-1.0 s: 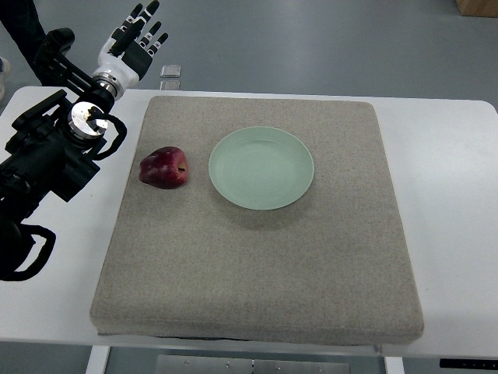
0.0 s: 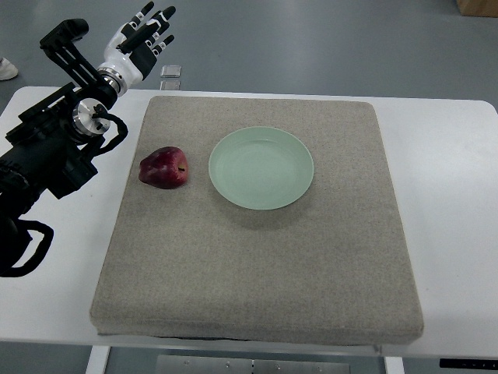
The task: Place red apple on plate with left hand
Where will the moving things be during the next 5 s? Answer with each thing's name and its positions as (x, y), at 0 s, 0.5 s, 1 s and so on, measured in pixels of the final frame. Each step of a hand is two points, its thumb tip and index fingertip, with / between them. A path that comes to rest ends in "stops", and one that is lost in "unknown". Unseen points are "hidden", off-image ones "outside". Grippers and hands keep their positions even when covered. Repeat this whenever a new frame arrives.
red apple: (164, 168) (164, 168) (164, 168) (164, 168) (164, 168) (164, 168) (164, 168) (164, 168) (165, 168) (181, 156) (206, 136)
black and white robot hand: (173, 9)/(152, 4) (201, 51)/(190, 16) (192, 111)/(206, 58) (164, 155)/(198, 103) (154, 171)/(192, 123) (155, 182)/(194, 135) (155, 188)/(194, 143) (156, 189)/(193, 145) (157, 190)/(189, 153) (174, 178)/(203, 144) (201, 159)/(228, 123)

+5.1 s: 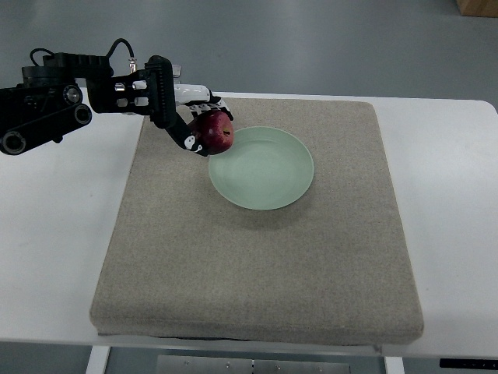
red apple: (211, 132) (226, 139) (241, 147) (256, 153) stops
black and white robot hand: (206, 155)/(233, 119) (223, 163)/(251, 123) (239, 170)/(269, 126) (255, 178)/(286, 129) (238, 150)/(264, 95) (208, 107)/(219, 55) (193, 31)/(162, 0) (166, 11)/(136, 1) (154, 8)/(129, 7) (151, 15)/(132, 16) (150, 17)/(133, 20)

